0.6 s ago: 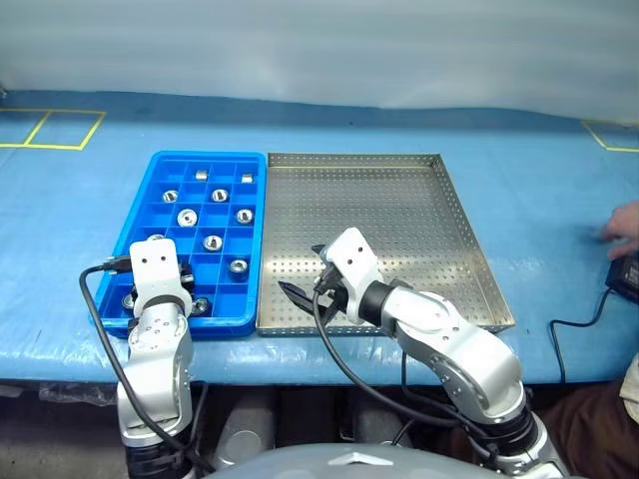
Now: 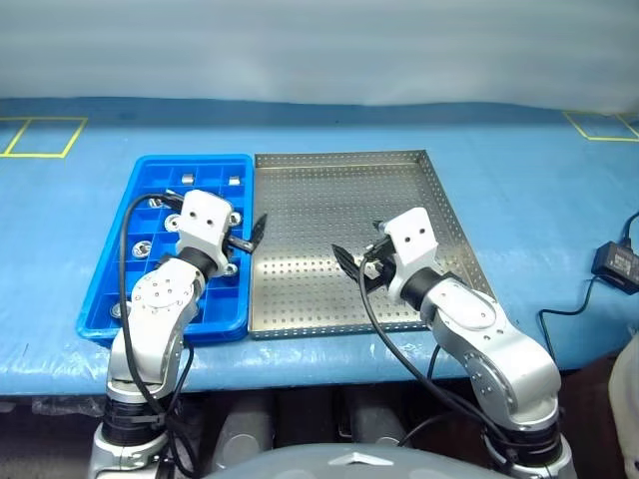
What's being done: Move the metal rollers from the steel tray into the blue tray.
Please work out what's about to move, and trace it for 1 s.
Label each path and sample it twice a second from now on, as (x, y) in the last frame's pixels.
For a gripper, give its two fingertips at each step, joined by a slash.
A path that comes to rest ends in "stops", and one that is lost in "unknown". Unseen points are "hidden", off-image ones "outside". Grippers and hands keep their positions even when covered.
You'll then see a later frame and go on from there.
left gripper: (267, 214)/(216, 200) (301, 268)/(268, 237) (296, 271)/(264, 242)
right gripper: (332, 244)/(373, 223) (344, 269)/(386, 250) (340, 267)/(382, 249)

